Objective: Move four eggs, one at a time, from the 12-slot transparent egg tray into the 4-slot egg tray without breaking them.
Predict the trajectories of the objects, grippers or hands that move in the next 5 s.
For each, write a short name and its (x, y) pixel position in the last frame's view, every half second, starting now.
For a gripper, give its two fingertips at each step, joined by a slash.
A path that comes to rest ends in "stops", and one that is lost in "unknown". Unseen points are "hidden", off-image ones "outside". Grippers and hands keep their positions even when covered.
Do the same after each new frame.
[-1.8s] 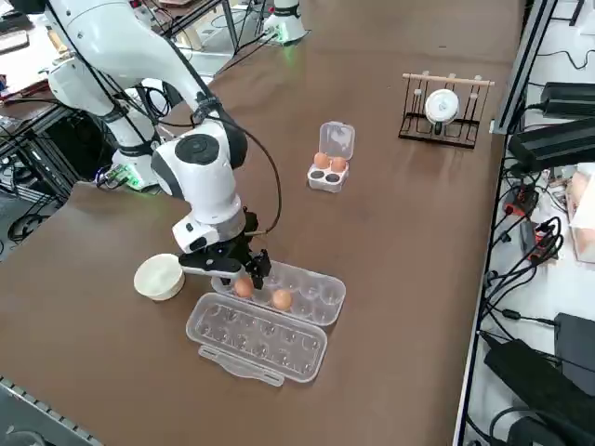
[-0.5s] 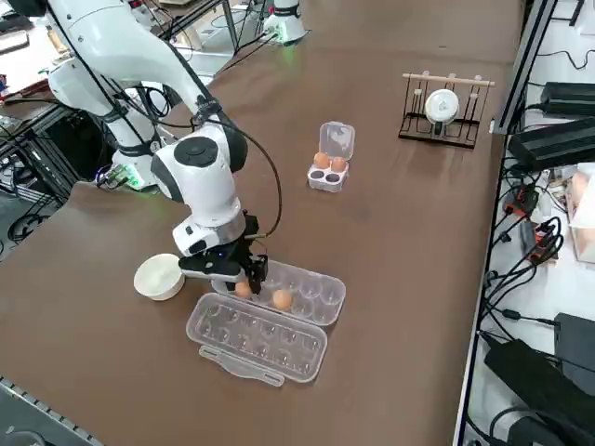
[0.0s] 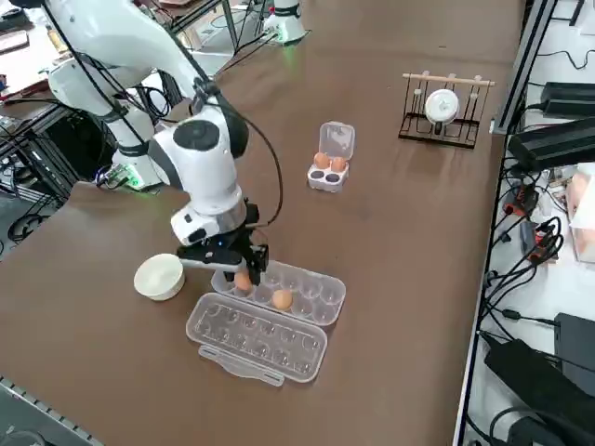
brown egg: (243, 280) (268, 225) (294, 170) (305, 158) (311, 161) (315, 163) (316, 167) stops
gripper: (232, 280)/(254, 283) (240, 225)/(263, 228) (286, 165)/(306, 168) (305, 148)/(324, 152) (310, 158)/(328, 162) (308, 165)/(325, 169) (309, 167)/(326, 170) (309, 169)/(326, 172) (310, 167)/(327, 171) (308, 166)/(329, 171) (308, 158)/(337, 163)

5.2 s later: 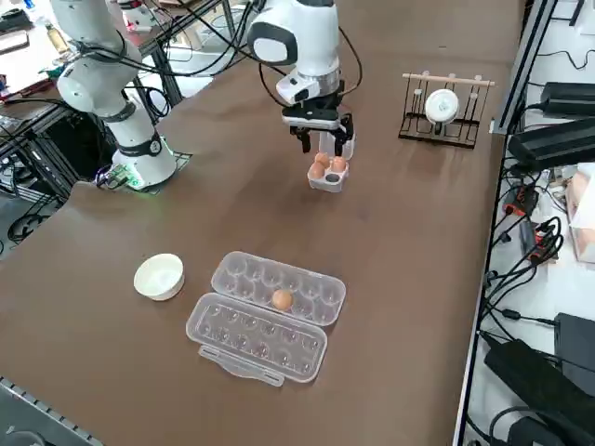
brown egg: (282, 299) (282, 299) (282, 299) (282, 299) (282, 299) (282, 299) (282, 300) (282, 301) (282, 301) (282, 296) (284, 287)
gripper: (307, 152)/(340, 156) (293, 185)/(330, 189) (278, 237)/(314, 246) (276, 264)/(313, 274) (265, 282)/(302, 292) (266, 291)/(303, 300) (268, 294)/(305, 303) (267, 298)/(302, 307) (268, 299)/(300, 307) (270, 299)/(291, 305) (271, 298)/(290, 303)

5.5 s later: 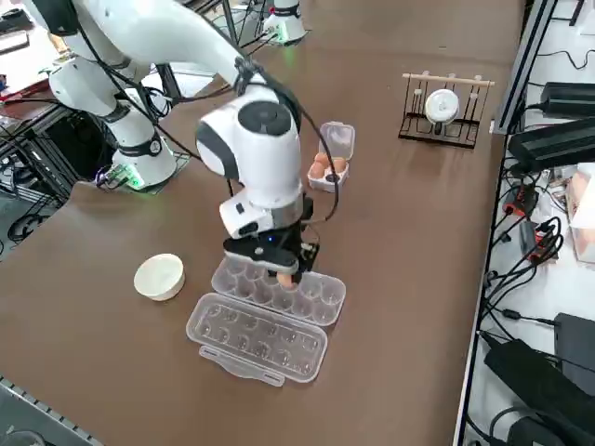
brown egg: (285, 277) (308, 237) (330, 197) (345, 166) (346, 158) (339, 161) (334, 164) (333, 167) (332, 171) stops
gripper: (275, 274)/(295, 279) (299, 223)/(318, 226) (325, 187)/(344, 190) (339, 165)/(356, 168) (343, 148)/(358, 152) (334, 155)/(349, 159) (327, 161)/(341, 166) (324, 166)/(338, 171) (323, 169)/(338, 174) (320, 168)/(341, 175) (319, 162)/(348, 172)

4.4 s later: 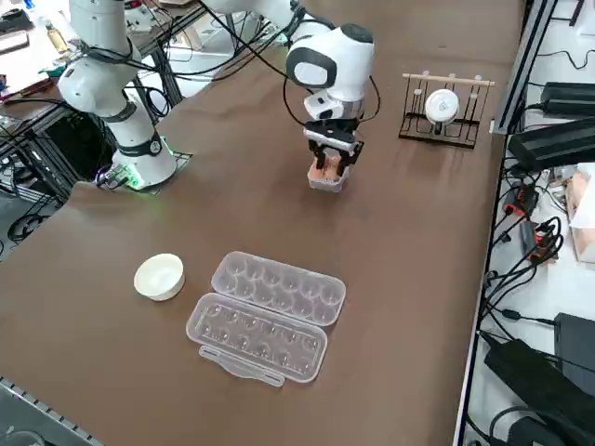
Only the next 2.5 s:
gripper: (321, 168)/(340, 175) (317, 164)/(347, 174) (320, 149)/(352, 157) (316, 138)/(352, 139) (305, 120)/(340, 109) (296, 111)/(323, 92)

